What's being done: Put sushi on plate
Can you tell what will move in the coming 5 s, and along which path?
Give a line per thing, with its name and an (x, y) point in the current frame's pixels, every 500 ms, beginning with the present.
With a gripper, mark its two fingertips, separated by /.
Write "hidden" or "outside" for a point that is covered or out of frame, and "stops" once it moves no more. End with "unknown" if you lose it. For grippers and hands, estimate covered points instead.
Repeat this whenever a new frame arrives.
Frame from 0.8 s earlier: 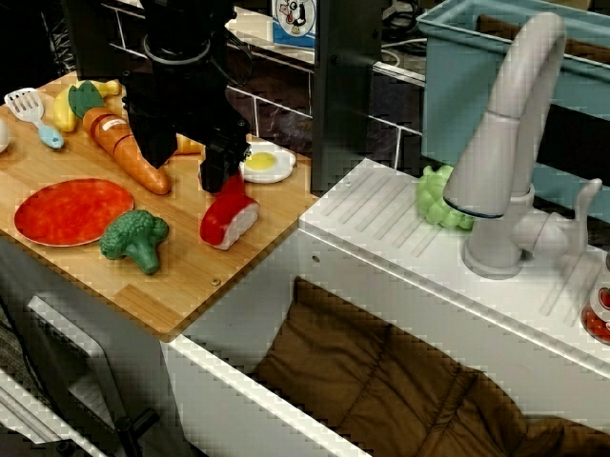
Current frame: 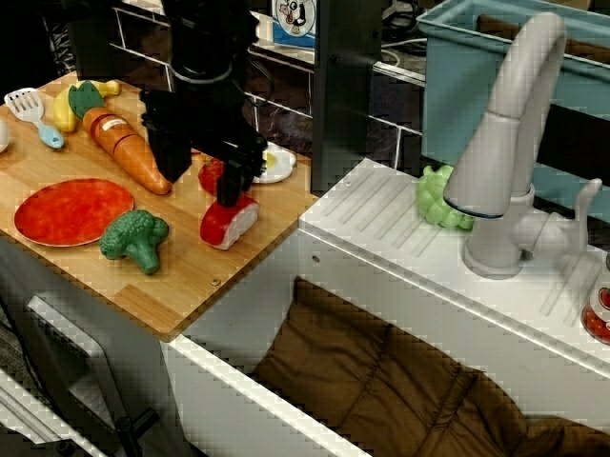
red and white sushi: (229, 222) (229, 222) (229, 222) (229, 222) (229, 222) (237, 224) (219, 212) (143, 154) (67, 95) (74, 157) (82, 219)
green toy broccoli: (134, 239) (134, 239) (134, 239) (134, 239) (134, 239) (134, 239) (134, 239) (134, 239) (134, 239) (141, 237) (147, 235)
black robot gripper: (173, 180)/(227, 205) (185, 181)/(237, 205) (184, 191)/(238, 211) (183, 196)/(237, 213) (191, 209)/(246, 229) (209, 222)/(257, 240) (193, 213)/(239, 237) (120, 156)/(167, 178) (46, 99)/(95, 118) (40, 123)/(88, 142) (33, 148)/(80, 166)

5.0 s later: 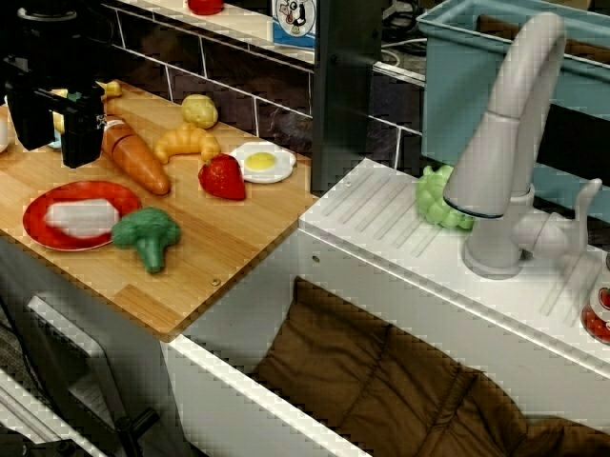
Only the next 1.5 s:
red and white sushi: (82, 219) (66, 221) stops

